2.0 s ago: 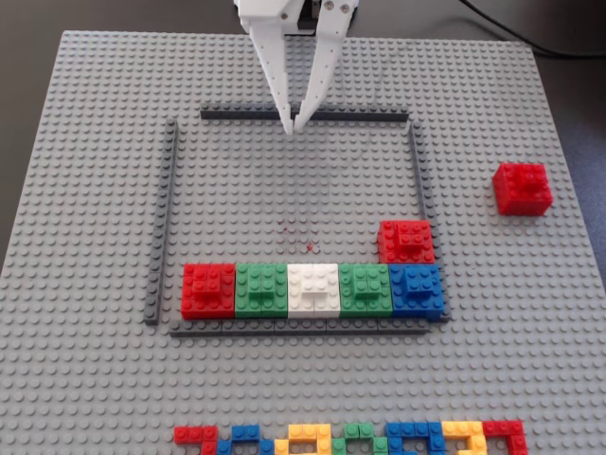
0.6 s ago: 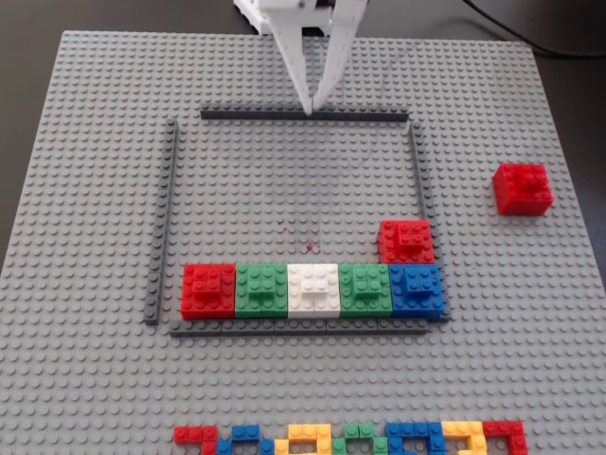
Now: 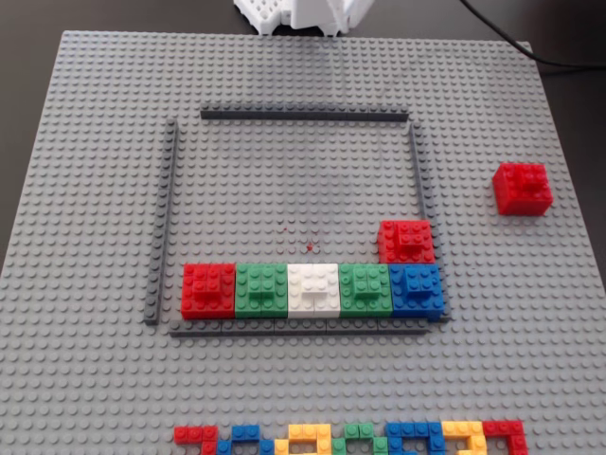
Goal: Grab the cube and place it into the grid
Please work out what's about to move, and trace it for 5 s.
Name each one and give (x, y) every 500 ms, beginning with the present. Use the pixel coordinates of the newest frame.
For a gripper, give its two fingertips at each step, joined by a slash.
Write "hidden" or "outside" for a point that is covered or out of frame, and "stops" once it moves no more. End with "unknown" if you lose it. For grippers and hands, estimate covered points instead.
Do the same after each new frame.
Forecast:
white robot gripper: (344, 32)/(351, 27) (400, 18)/(406, 15) (483, 33)/(489, 30) (510, 80)/(539, 78) (521, 133)/(579, 134) (522, 156)/(586, 157) (522, 166)/(584, 168) (520, 168)/(582, 170) (518, 169)/(578, 170) (519, 174)/(579, 174) (516, 181)/(575, 181)

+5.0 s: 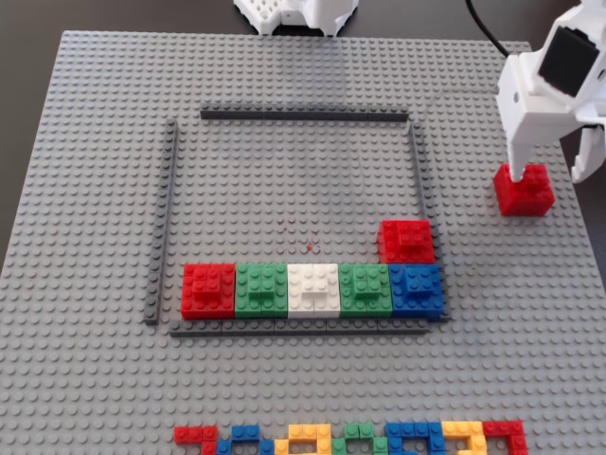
red lego cube: (524, 189) (523, 191) (523, 191) (520, 191) (507, 133) (436, 115) (388, 170) (352, 217) (357, 233) (360, 241) (360, 242)
white robot gripper: (516, 181)/(575, 181) (517, 183)/(573, 183) (517, 183)/(547, 180) (512, 182)/(544, 179) (498, 121)/(532, 116) (422, 101)/(460, 94) (374, 158)/(410, 152) (336, 207)/(371, 203) (342, 226)/(377, 220) (345, 235)/(382, 230) (345, 238)/(387, 234)

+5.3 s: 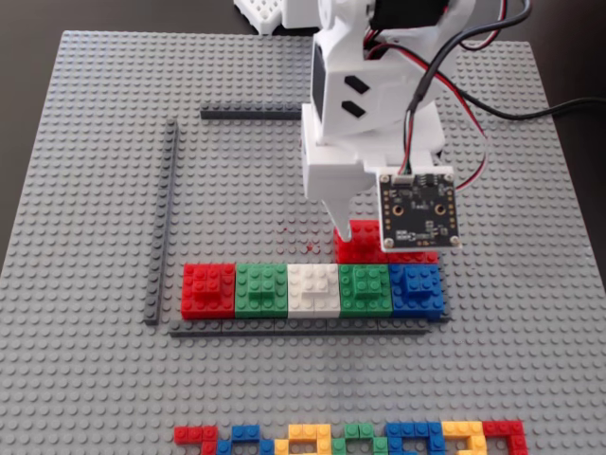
white robot gripper: (346, 240)/(390, 237) (346, 228)/(394, 226) (346, 216)/(398, 215) outside outside outside outside (292, 111)/(300, 107) (290, 122)/(298, 118) (288, 133)/(295, 129) (287, 131)/(295, 127)

